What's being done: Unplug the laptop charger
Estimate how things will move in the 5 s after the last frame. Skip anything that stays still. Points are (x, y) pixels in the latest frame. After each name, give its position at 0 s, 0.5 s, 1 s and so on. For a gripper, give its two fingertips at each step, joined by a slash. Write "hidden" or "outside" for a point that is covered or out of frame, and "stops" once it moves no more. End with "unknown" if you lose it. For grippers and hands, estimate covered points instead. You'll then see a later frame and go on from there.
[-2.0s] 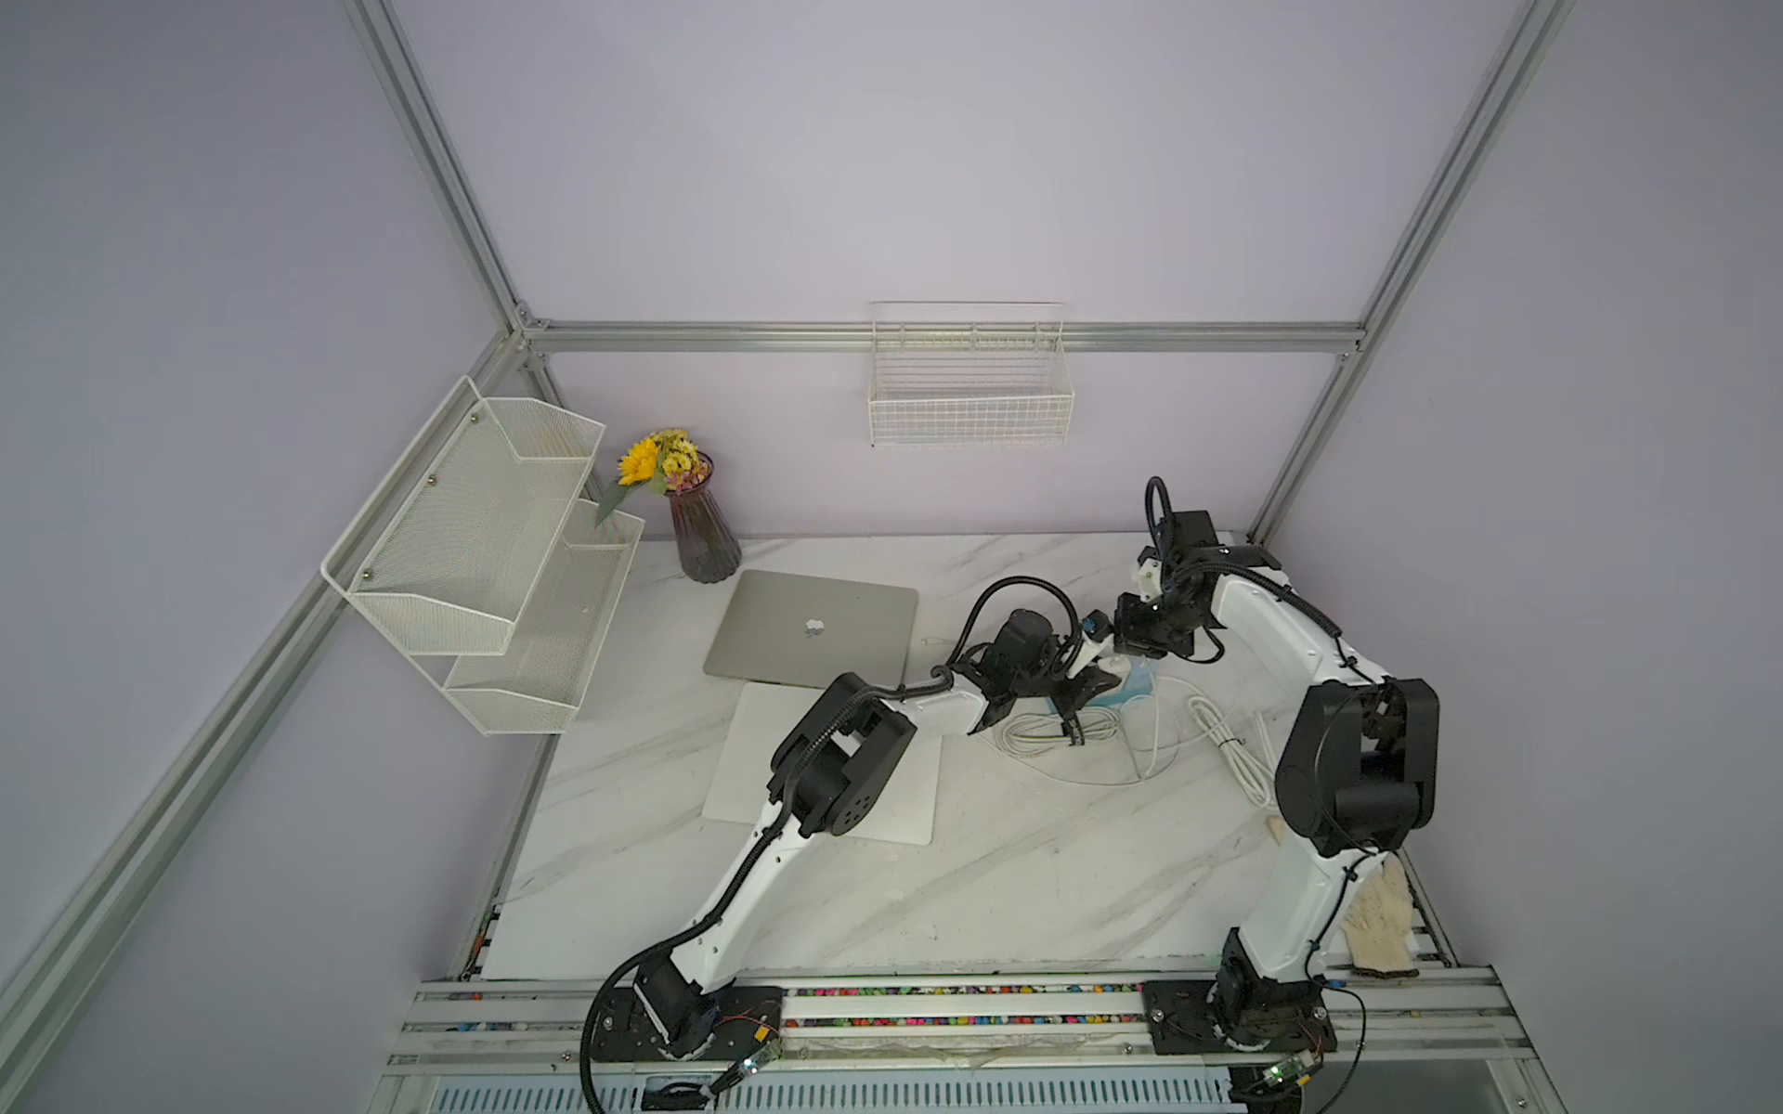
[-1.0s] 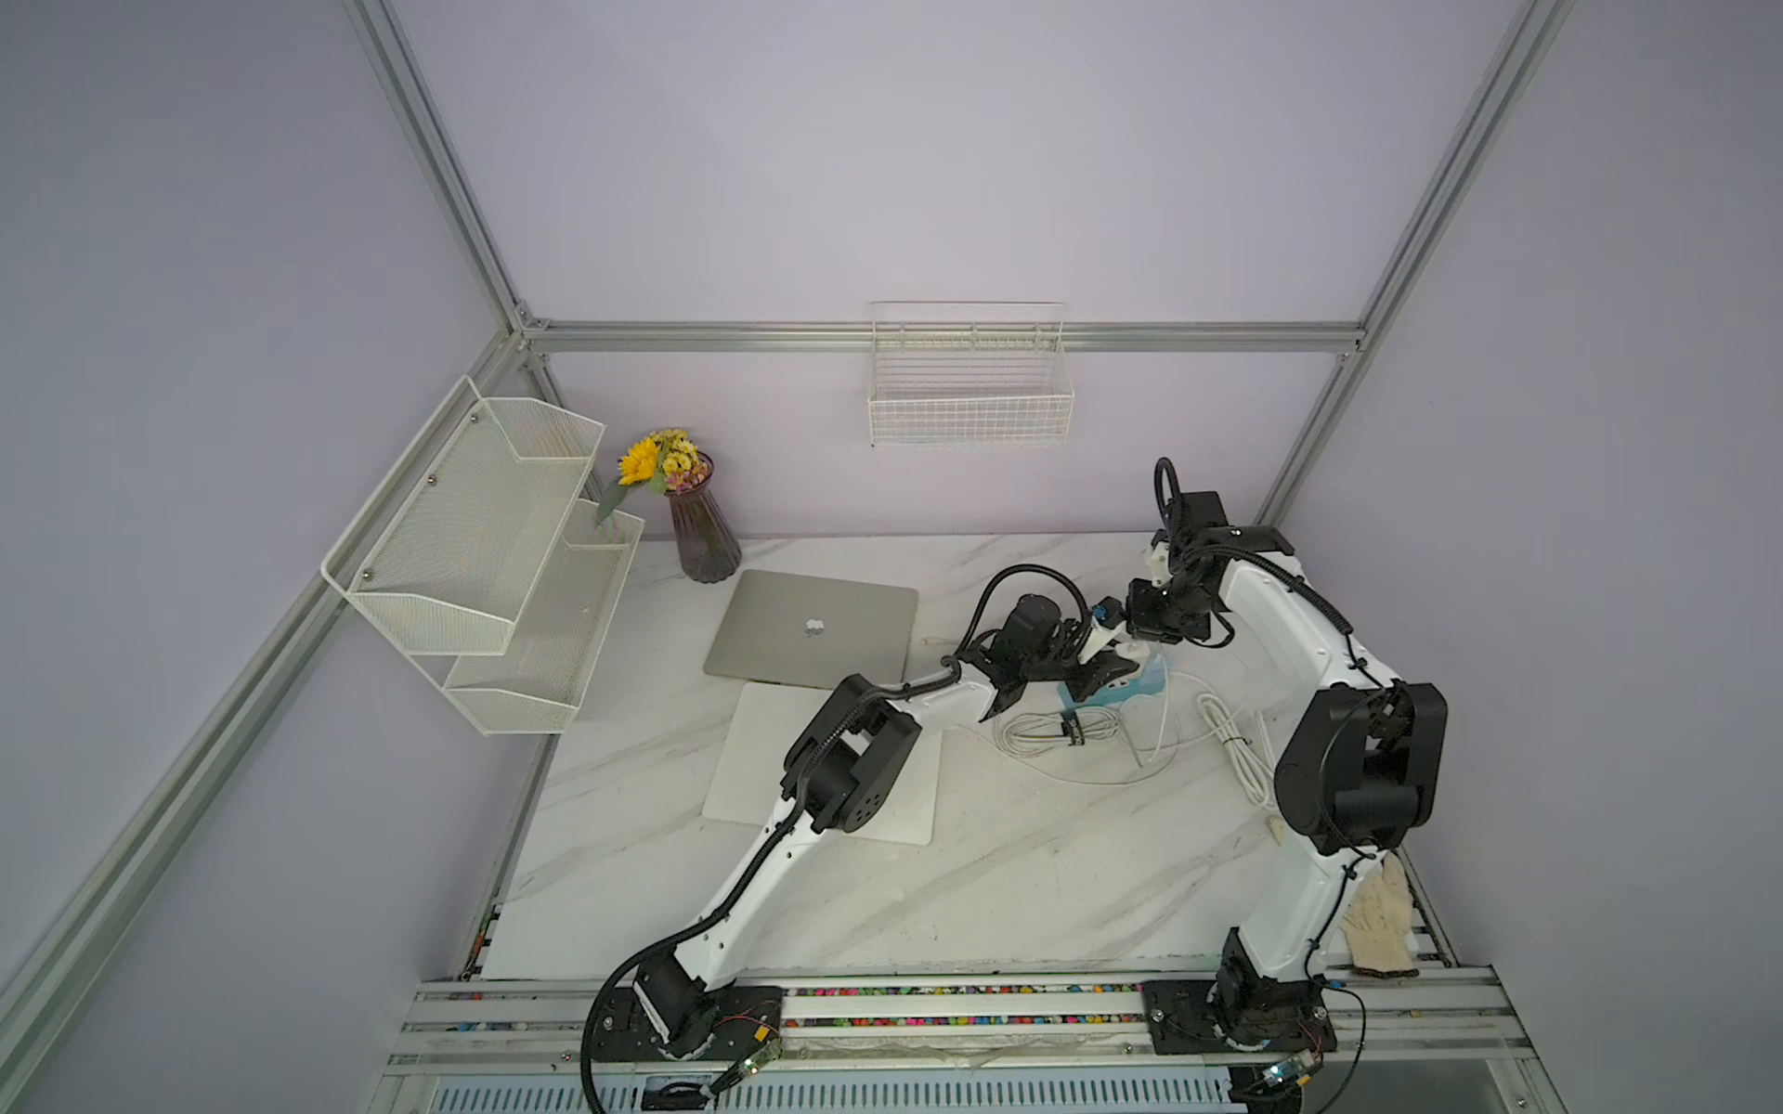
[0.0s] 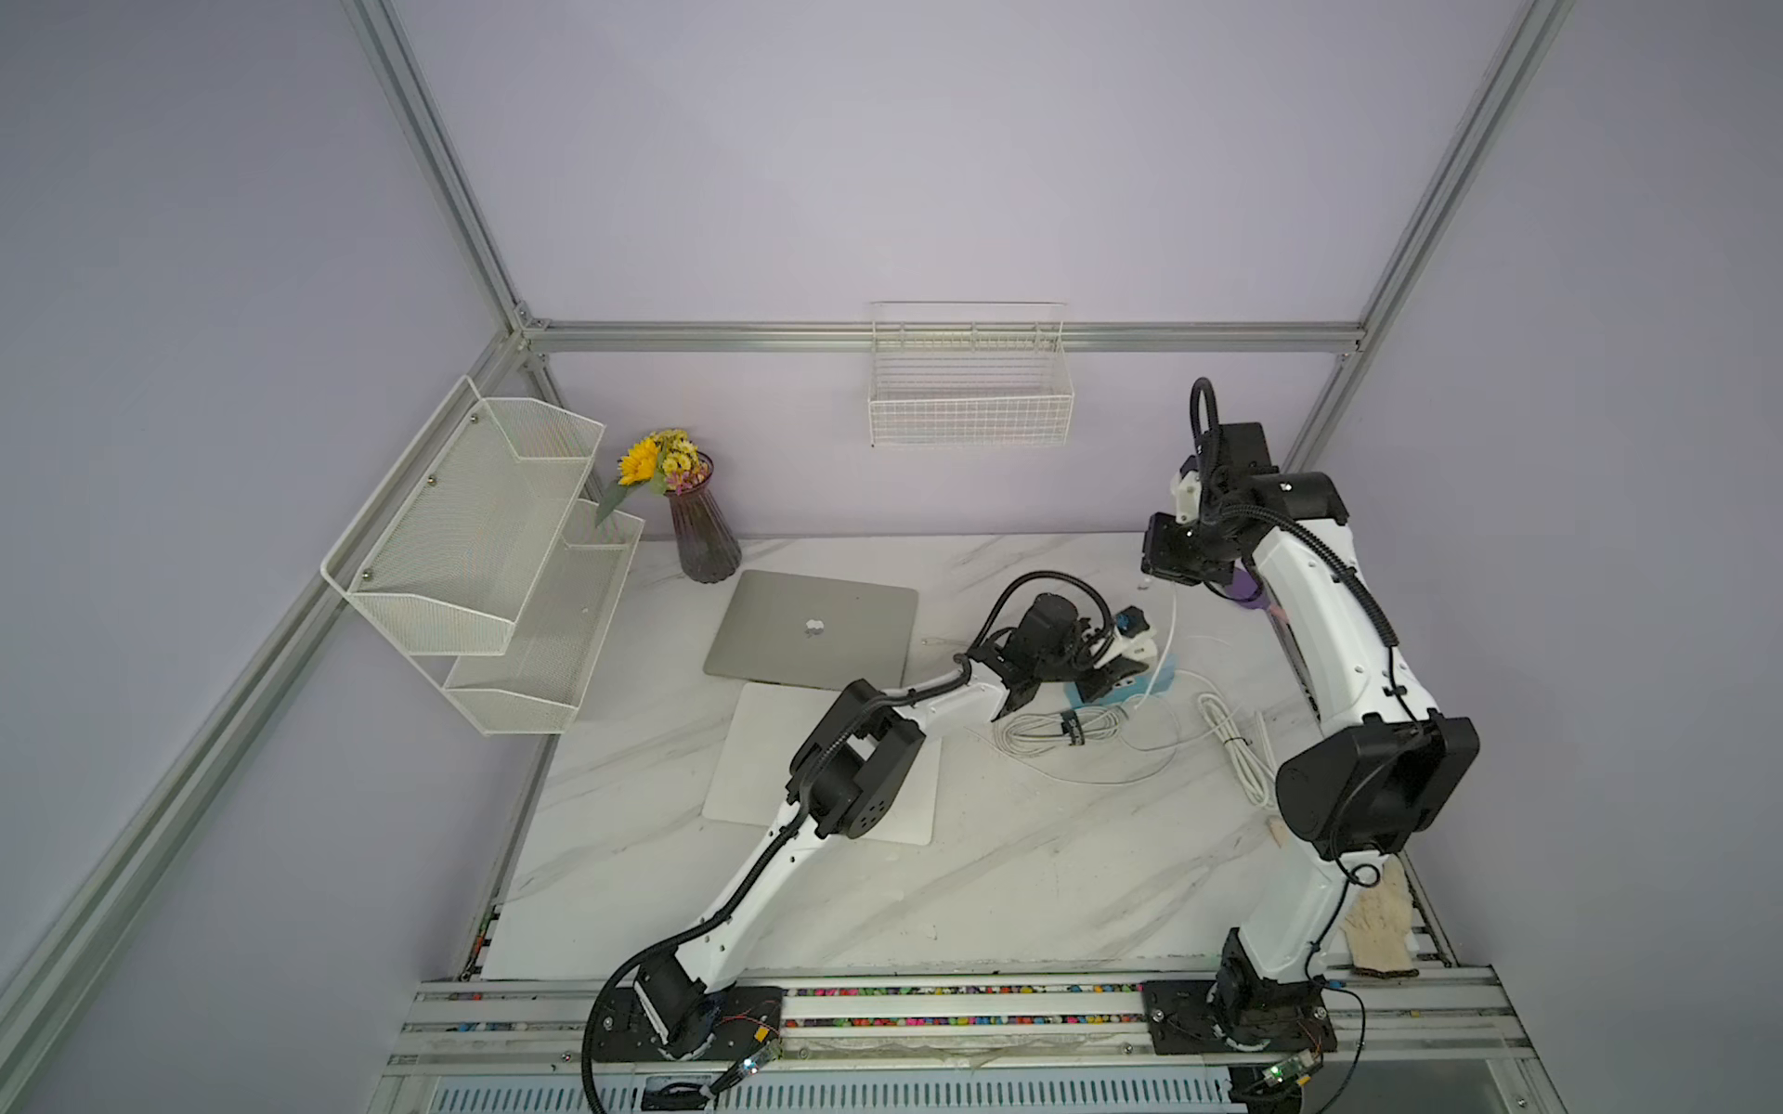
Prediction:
white charger brick: (1131, 671) (1119, 728) (1046, 683) (1003, 626) stops
robot's left gripper: (1136, 667)/(1142, 682) (1127, 730)/(1132, 747) (1027, 700)/(1037, 713) (1003, 619)/(1015, 624) (995, 636)/(1007, 637) (982, 627)/(1026, 630) (914, 564)/(974, 581) (774, 644)/(846, 656) (664, 716)/(735, 706) (712, 651)/(783, 650) (698, 671)/(771, 670)
robot's right gripper: (1146, 567)/(1149, 568) (1148, 539)/(1151, 540) (1145, 595)/(1148, 596) (1071, 653)/(1074, 654) (1049, 649)/(1058, 652) (1064, 590)/(1099, 599) (1123, 572)/(1183, 584) (1145, 641)/(1202, 654) (1152, 676)/(1217, 694) (1155, 606)/(1215, 622) (1147, 641)/(1210, 655)

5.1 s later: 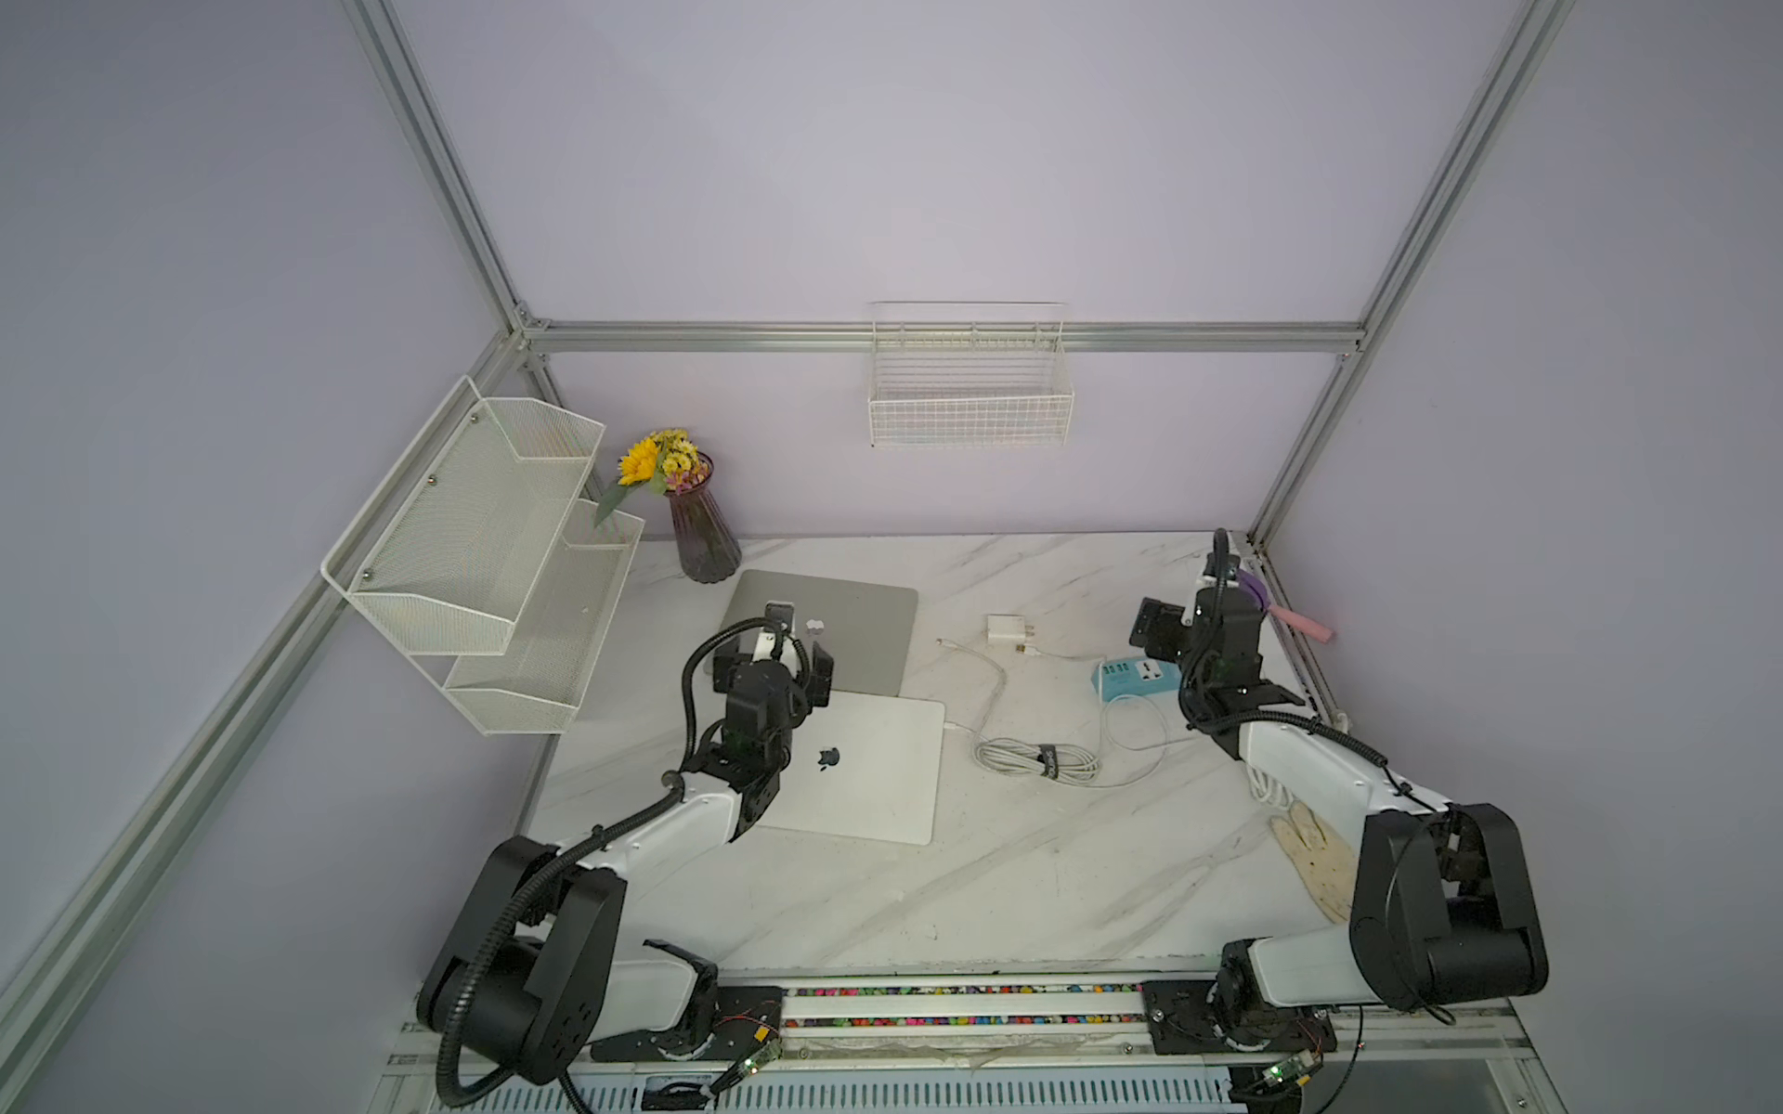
robot's left gripper: (743, 637)/(816, 646) (1005, 602)/(1046, 640) (853, 679)/(912, 685) (827, 730)/(888, 733) (853, 732)/(913, 741) (875, 724)/(940, 740) (884, 736)/(947, 755) (873, 743)/(935, 758) (865, 745)/(927, 756) (848, 735)/(913, 738) (870, 756)/(935, 770)
robot's right gripper: (1144, 603)/(1207, 616) (1127, 591)/(1151, 597) (955, 672)/(964, 665) (951, 717)/(959, 706) (954, 733)/(962, 719) stops

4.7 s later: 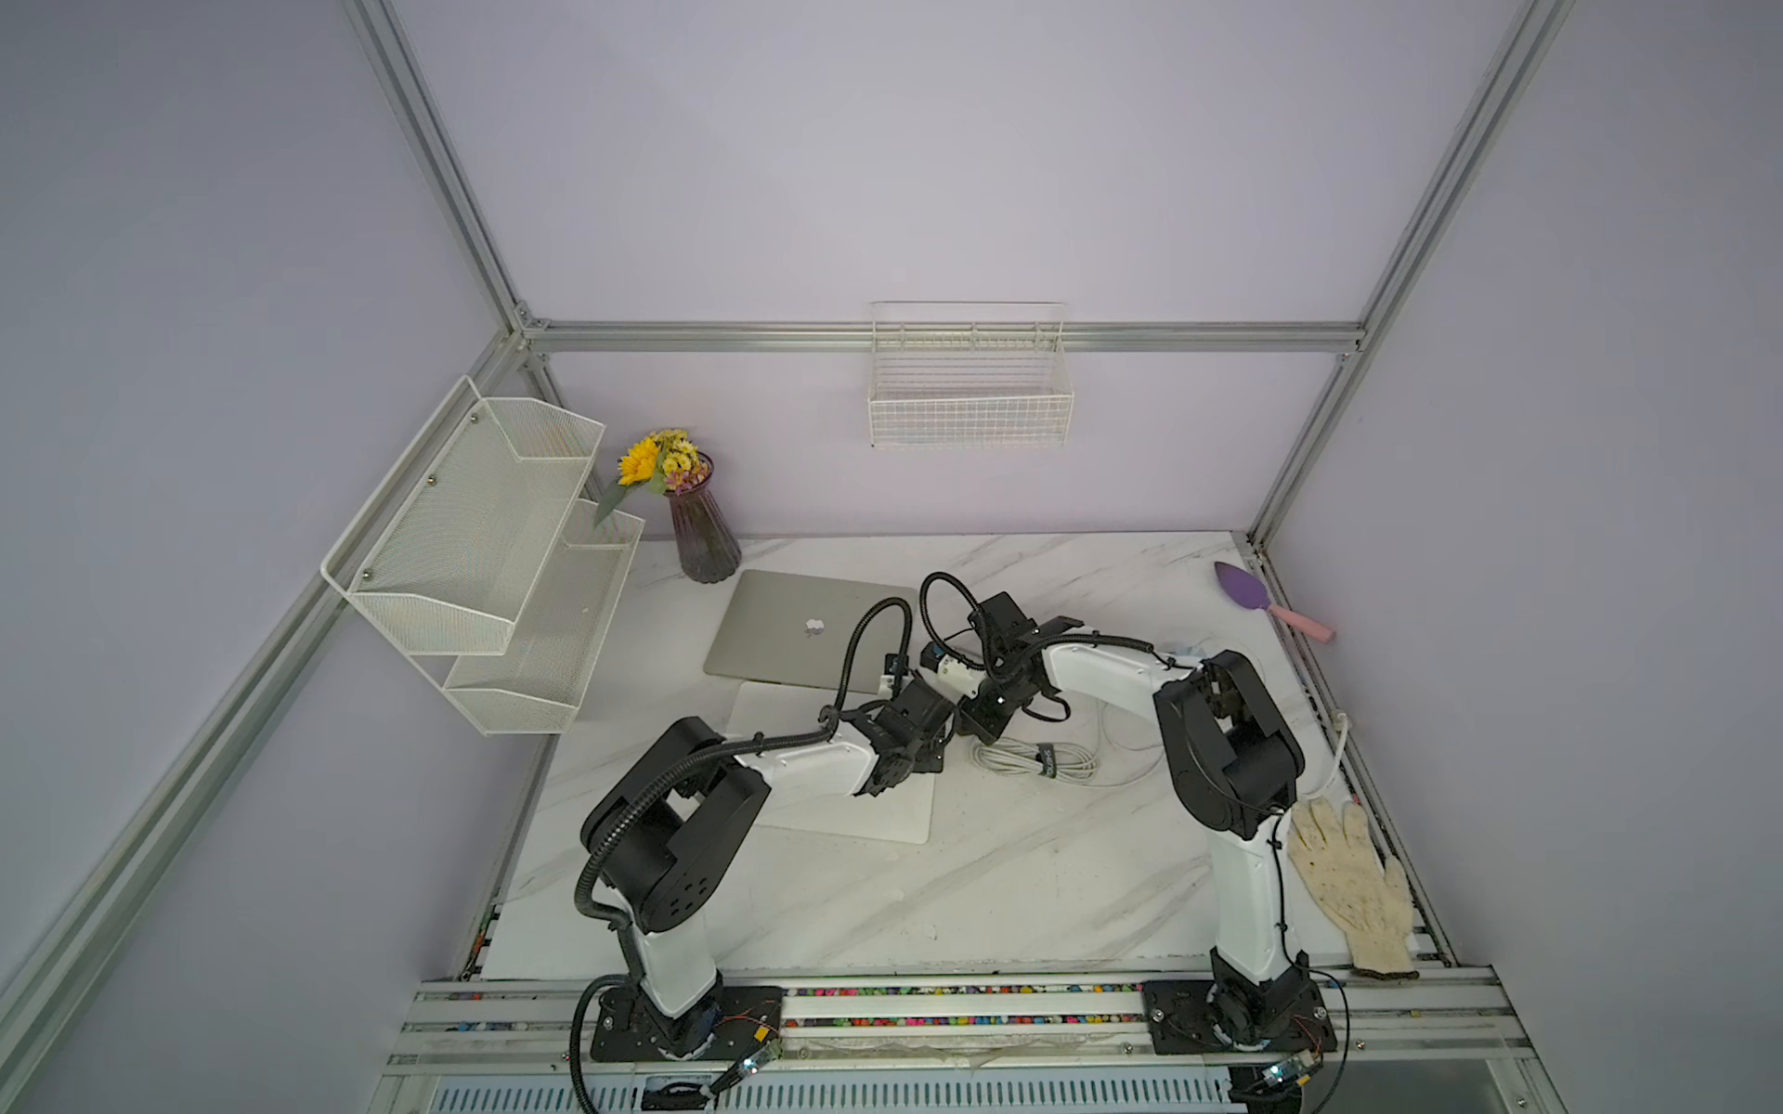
blue power strip: (1145, 674) (1145, 674) (1145, 674) (1145, 674) (1145, 674) (1147, 674) (1148, 674) (1147, 674) (1140, 676) (1130, 683) (1105, 694)
white laptop: (822, 763) (822, 763) (822, 763) (824, 761) (818, 760) (787, 763) stops
robot's left gripper: (856, 739)/(922, 745) (867, 759)/(931, 774) (866, 754)/(930, 766) (869, 747)/(932, 756) (863, 747)/(927, 755) (838, 697)/(905, 704) (1058, 550)/(1114, 582) (1071, 609)/(1118, 644) (1054, 607)/(1104, 642) stops
robot's right gripper: (961, 729)/(962, 728) (961, 729)/(962, 728) (962, 727)/(963, 725) (989, 702)/(990, 700) (985, 697)/(986, 696) (1001, 615)/(1031, 605) (1175, 584)/(1214, 595) (1180, 625)/(1211, 645) (1157, 637)/(1182, 662) (1150, 643)/(1170, 668) (1127, 649)/(1144, 673)

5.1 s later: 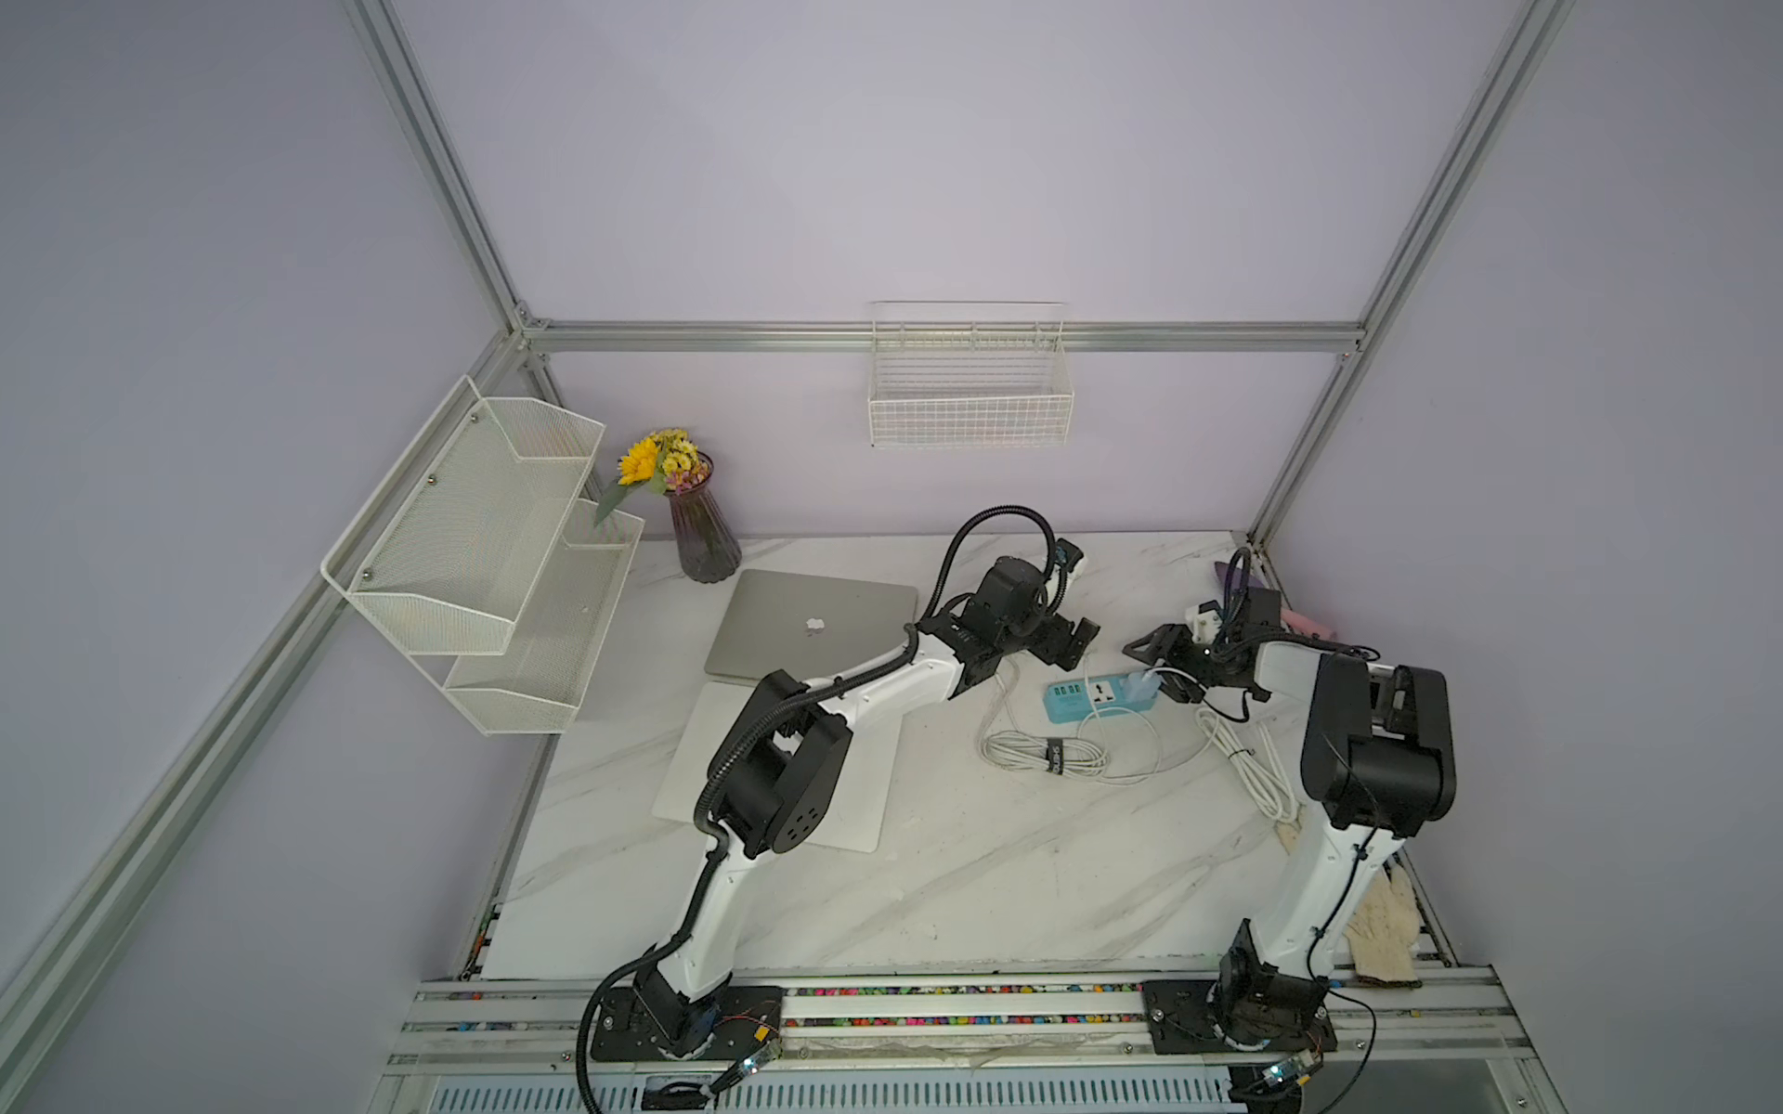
robot's left gripper: (1044, 593)/(1096, 628) (1085, 590)/(1125, 636) (1131, 626)/(1158, 669) (1133, 639)/(1156, 677) (1134, 659)/(1154, 695) (1139, 664)/(1154, 692) (1141, 675)/(1156, 702) (1131, 688)/(1146, 715) stops
robot's right gripper: (1125, 649)/(1142, 674) (1144, 605)/(1163, 628) (1162, 576)/(1185, 596) (1153, 585)/(1172, 605) (1145, 598)/(1163, 617) (1144, 596)/(1161, 614) (1143, 596)/(1159, 614) (1145, 639)/(1171, 655) (1144, 654)/(1163, 661) stops

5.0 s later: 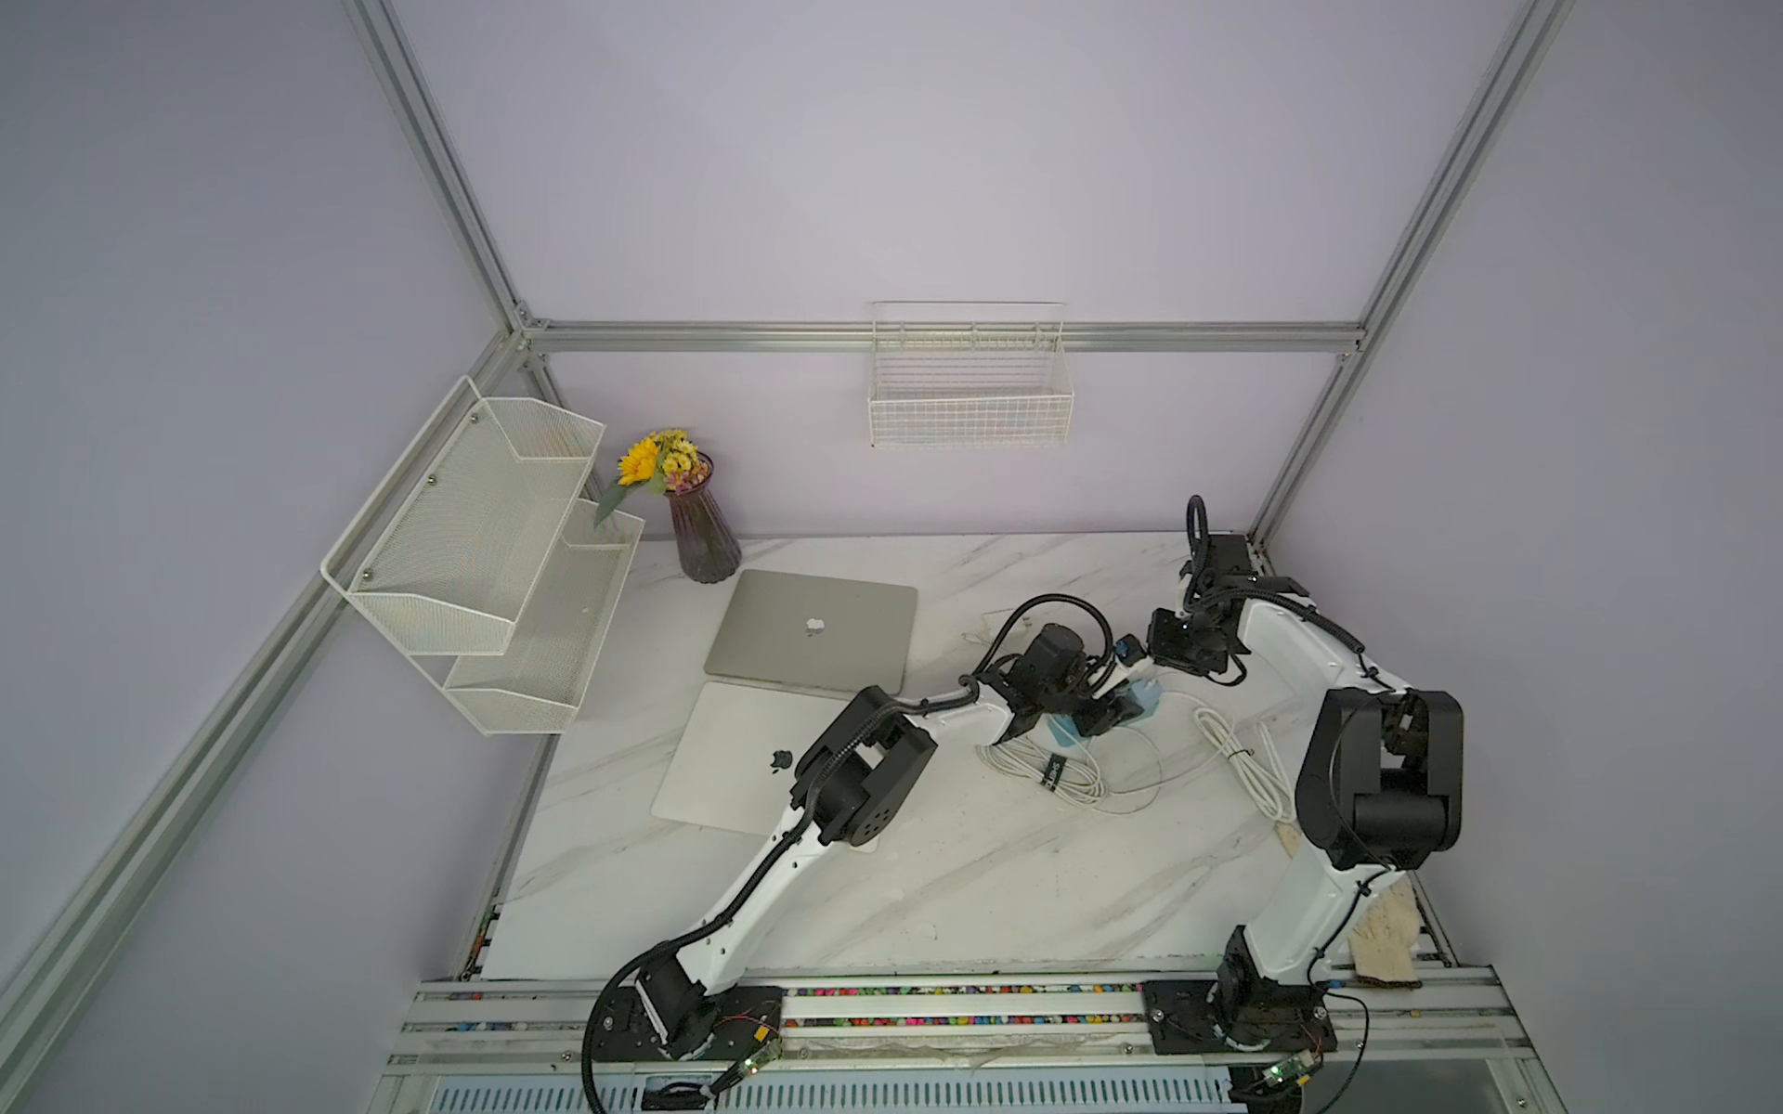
robot's right gripper: (1142, 658)/(1162, 663) (1126, 665)/(1144, 671) (1134, 683)/(1149, 687) (1137, 680)/(1158, 684) (1132, 677)/(1148, 680) (1133, 668)/(1135, 668) (1130, 676)/(1132, 677) (1125, 696)/(1127, 697) (1141, 706)/(1143, 707) stops

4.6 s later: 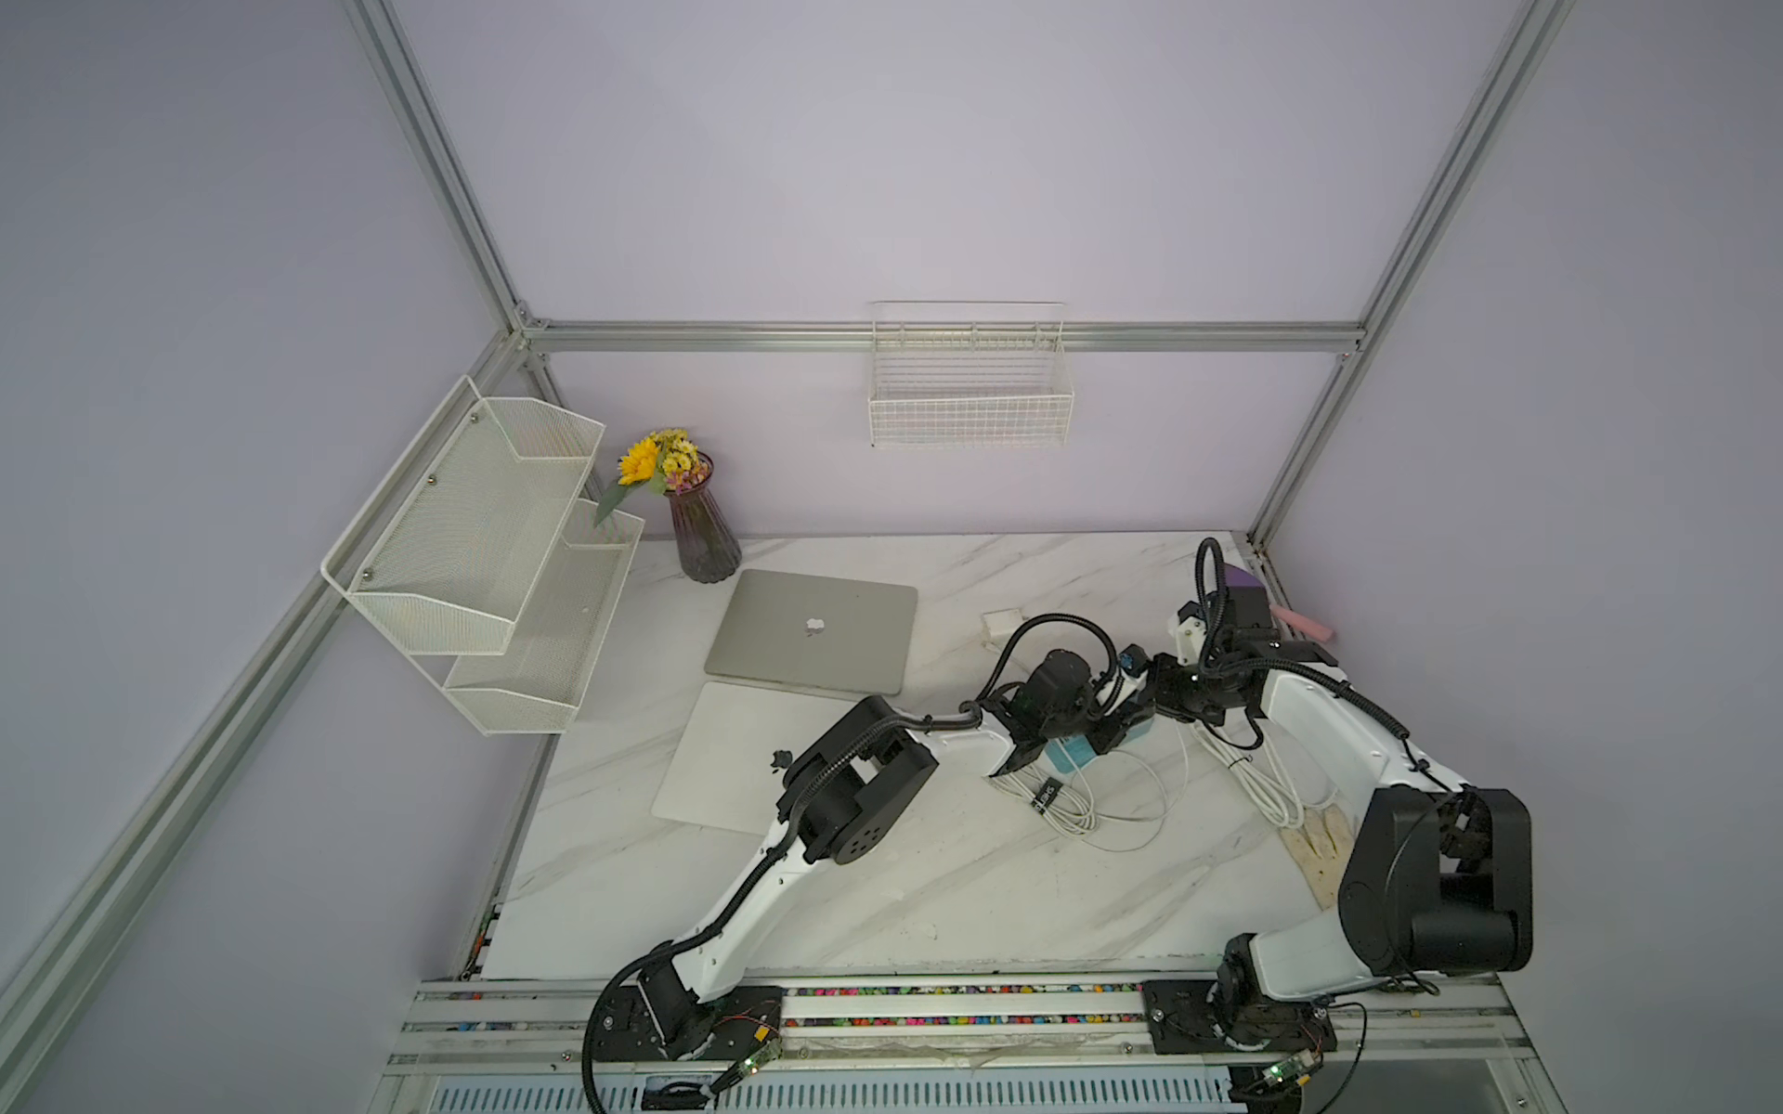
robot's left gripper: (1144, 699)/(1153, 712) (1144, 700)/(1154, 715) (1153, 709)/(1162, 725) (1157, 707)/(1166, 723) (1160, 706)/(1169, 723) (1156, 697)/(1165, 713) (1140, 693)/(1150, 708) (1128, 676)/(1139, 689) (1152, 621)/(1164, 634) (1169, 718)/(1180, 731) (1162, 714)/(1173, 726)
robot's right gripper: (1138, 700)/(1141, 701) (1142, 700)/(1144, 701) (1158, 692)/(1160, 693) (1170, 689)/(1172, 690) (1166, 768)/(1191, 783) (1183, 708)/(1224, 734) (1175, 711)/(1205, 734) (1148, 725)/(1170, 747) (1166, 701)/(1190, 724) (1211, 678)/(1236, 708) (1205, 658)/(1228, 686)

